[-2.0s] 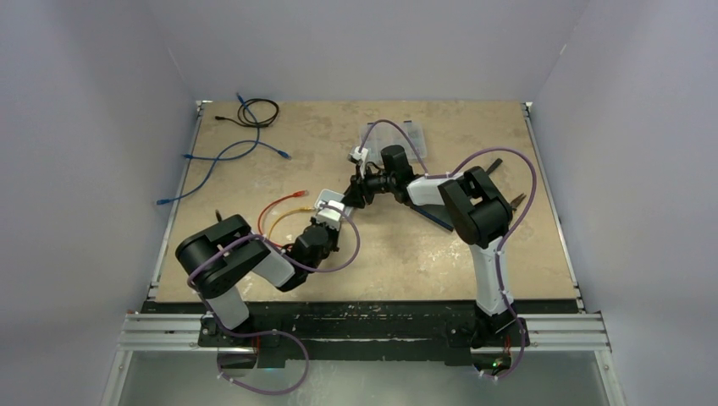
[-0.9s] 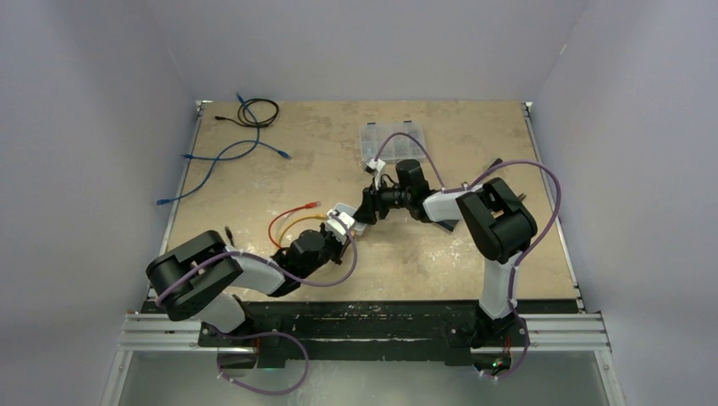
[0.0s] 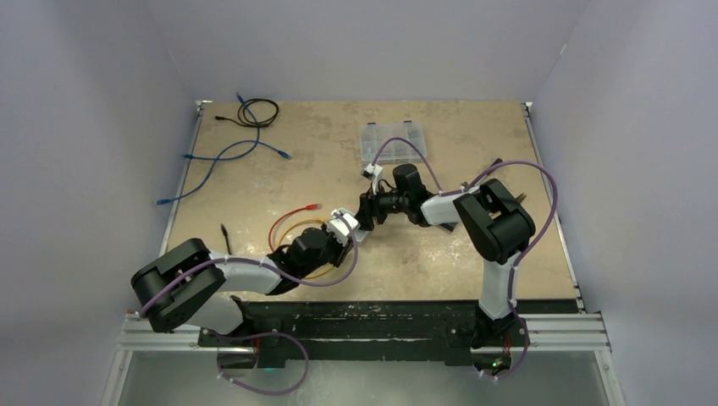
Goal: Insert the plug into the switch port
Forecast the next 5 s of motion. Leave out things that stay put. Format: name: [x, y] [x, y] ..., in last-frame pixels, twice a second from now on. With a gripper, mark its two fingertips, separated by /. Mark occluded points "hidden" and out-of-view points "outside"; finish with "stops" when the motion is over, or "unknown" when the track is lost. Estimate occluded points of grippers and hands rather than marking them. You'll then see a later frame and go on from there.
small white network switch: [350, 225] [349, 224] [350, 224] [350, 224] [358, 227] [355, 228] [354, 226] [355, 222] [352, 206] [352, 199] [352, 195]
red network cable: [295, 232] [295, 232] [295, 232] [296, 232] [305, 224] [300, 226] [300, 224] [304, 219] [300, 211] [300, 207] [302, 204]
yellow network cable: [309, 250] [309, 250] [309, 250] [310, 251] [315, 245] [312, 246] [311, 244] [312, 240] [311, 234] [311, 229] [312, 225]
short black network cable: [274, 259] [274, 259] [274, 260] [275, 261] [278, 248] [277, 248] [278, 244] [278, 238] [281, 230] stops
robot's left gripper: [347, 237]/[353, 243] [346, 243]/[352, 249] [345, 247]/[350, 250] [349, 249]/[350, 250] [349, 246]/[350, 247] [352, 248]/[353, 248] [343, 244]/[344, 244] [347, 241]/[348, 242] [343, 220]/[344, 221] [344, 217]/[345, 218] [338, 188]/[359, 198]
robot's right gripper: [349, 225]/[356, 215] [349, 224]/[357, 214] [349, 223]/[357, 213] [349, 224]/[356, 215] [360, 227]/[367, 221] [353, 222]/[361, 217] [353, 224]/[360, 220] [356, 222]/[365, 217] [382, 189]/[405, 177] [439, 170]/[474, 164] [469, 176]/[508, 175]

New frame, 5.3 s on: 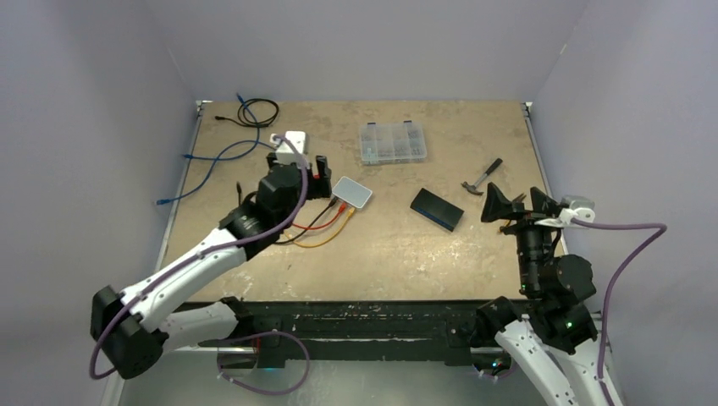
small white network switch: [352, 192] [352, 192] [352, 192] [352, 192] [352, 192] [352, 192] [351, 189] [345, 170] [341, 157] stops
red network cable: [303, 202] [303, 202] [303, 202] [303, 202] [303, 202] [303, 202] [302, 199] [299, 178] [296, 165] stops
yellow network cable: [313, 222] [313, 222] [313, 222] [313, 222] [313, 222] [313, 222] [312, 218] [307, 195] [303, 179] stops
short black network cable: [282, 223] [282, 223] [282, 223] [282, 223] [282, 223] [282, 223] [280, 220] [273, 200] [268, 187] stops
robot's left gripper: [299, 168]/[328, 170] [209, 183]/[245, 179] [205, 196]/[242, 191] [208, 197]/[248, 194] [205, 198]/[246, 194] [209, 197]/[249, 194] [207, 197]/[247, 193] [203, 196]/[243, 191] [206, 197]/[246, 192] [212, 195]/[251, 193] [216, 195]/[255, 193]
robot's right gripper: [491, 181]/[530, 184] [508, 184]/[547, 192] [497, 185]/[538, 190] [451, 178]/[489, 170] [400, 201]/[428, 186] [366, 234]/[389, 214] [348, 241]/[371, 222] [333, 202]/[358, 190] [347, 164]/[375, 157] [420, 172]/[450, 175] [439, 185]/[465, 196]

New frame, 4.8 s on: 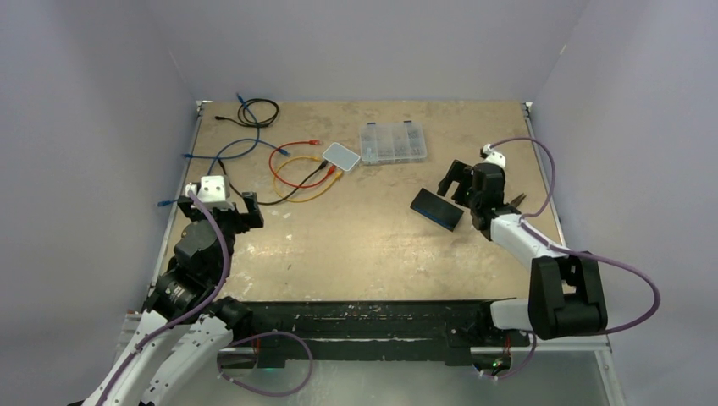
black network switch: [436, 210] [435, 210] [424, 213] [400, 220] stops
robot's left gripper: [215, 195]/[254, 193] [216, 195]/[256, 193] [218, 194]/[257, 193] [219, 194]/[258, 194] [219, 194]/[258, 193] [221, 194]/[259, 193] [232, 195]/[268, 196] [239, 164]/[271, 160] [222, 150]/[251, 144] [211, 159]/[227, 155] [212, 150]/[229, 146]
robot's right gripper: [441, 183]/[468, 193] [434, 192]/[460, 201] [413, 202]/[436, 206] [395, 205]/[419, 205] [400, 185]/[426, 181] [393, 191]/[418, 187] [397, 195]/[423, 192] [398, 194]/[423, 192] [395, 198]/[420, 195] [392, 202]/[415, 198] [390, 204]/[413, 201]

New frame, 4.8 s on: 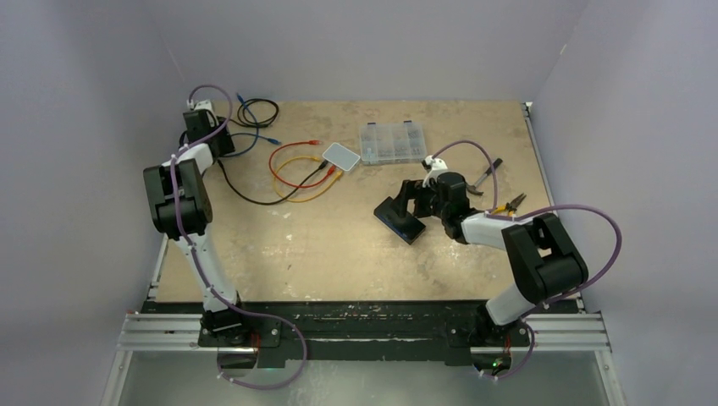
blue network cable: [214, 160] [213, 159] [210, 156] [210, 155] [213, 151] [227, 142] [261, 135] [291, 179] [301, 227] [297, 232] [295, 233]
robot's left gripper: [213, 151]/[229, 147] [213, 155]/[230, 151] [203, 152]/[222, 148] [197, 156]/[216, 153] [209, 153]/[210, 153] [236, 132]/[237, 132] [262, 102]/[263, 102] [295, 180]/[296, 180] [289, 213]/[293, 214] [298, 203]/[318, 211] [330, 185]/[343, 196]

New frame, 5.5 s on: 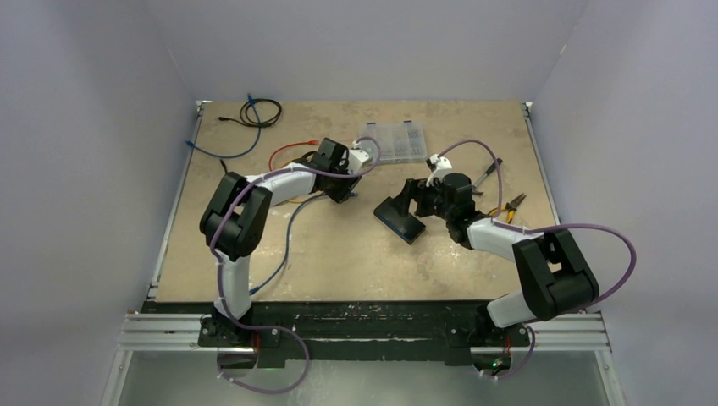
blue network cable: [294, 233] [311, 254] [328, 275] [344, 290] [354, 295] [358, 294] [359, 289] [359, 288] [359, 288] [357, 279] [346, 232]
robot's left gripper: [341, 193]/[347, 199] [341, 204]/[342, 205] [347, 193]/[348, 194] [370, 216]/[371, 217] [389, 218]/[390, 219] [392, 218]/[395, 222] [382, 216]/[396, 234] [383, 209]/[405, 227] [399, 206]/[411, 215] [404, 211]/[405, 212] [385, 166]/[387, 167]
robot's right gripper: [391, 201]/[414, 197] [391, 202]/[413, 198] [389, 200]/[411, 196] [382, 201]/[398, 194] [387, 205]/[394, 203] [394, 203]/[395, 203] [402, 198]/[403, 198] [405, 199]/[406, 199] [405, 200]/[406, 200] [405, 200]/[406, 200] [414, 189]/[424, 190]

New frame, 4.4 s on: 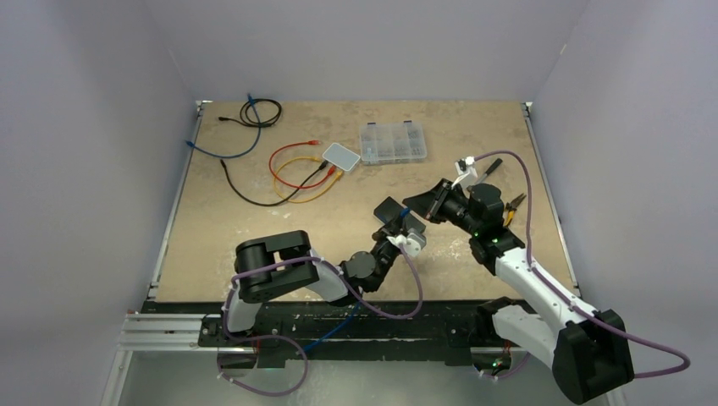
blue network cable: [359, 288] [348, 241] [307, 193] [304, 216] [299, 233] [299, 240] [304, 242] [309, 238] [312, 239] stops
robot's left gripper: [404, 211]/[405, 212] [393, 184]/[395, 185] [321, 111]/[322, 112] [345, 167]/[346, 168] [356, 215]/[357, 216] [360, 231]/[361, 232] [368, 237]/[369, 238] [370, 233]/[371, 234] [371, 238]/[371, 239] [367, 249]/[367, 250] [366, 258]/[366, 259]
robot's right gripper: [405, 200]/[406, 200] [411, 192]/[419, 193] [422, 188]/[437, 187] [417, 198]/[433, 196] [408, 201]/[427, 199] [400, 197]/[419, 195] [393, 200]/[410, 196] [385, 217]/[393, 205] [388, 232]/[392, 208] [380, 248]/[379, 227] [378, 247]/[377, 232]

